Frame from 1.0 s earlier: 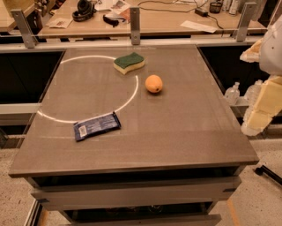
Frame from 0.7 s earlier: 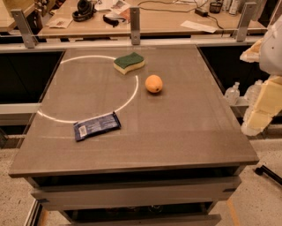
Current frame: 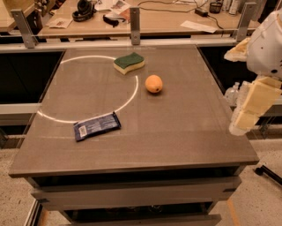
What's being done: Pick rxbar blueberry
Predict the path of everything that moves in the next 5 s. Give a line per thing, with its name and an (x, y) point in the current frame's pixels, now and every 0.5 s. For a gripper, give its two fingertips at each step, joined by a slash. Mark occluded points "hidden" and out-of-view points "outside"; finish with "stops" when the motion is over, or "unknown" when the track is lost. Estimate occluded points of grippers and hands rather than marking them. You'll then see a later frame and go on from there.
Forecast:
robot gripper: (225, 57)/(234, 132) (197, 64)/(212, 135) (169, 70)/(189, 140) (157, 70)/(176, 142) (151, 72)/(166, 142) (128, 83)/(147, 143) (106, 92)/(130, 145) (100, 96)/(121, 148) (94, 97)/(112, 148) (92, 104)/(106, 146) (90, 111)/(100, 143)

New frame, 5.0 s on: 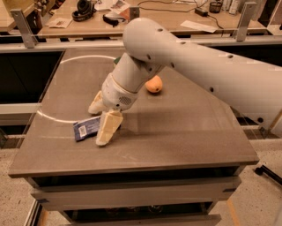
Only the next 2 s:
blue rxbar blueberry bar: (97, 126) (97, 127) (97, 128) (97, 120) (92, 108)
robot gripper: (90, 111)/(100, 143) (89, 116)/(97, 139) (89, 119)/(96, 135) (89, 112)/(95, 129) (83, 98)/(89, 117)

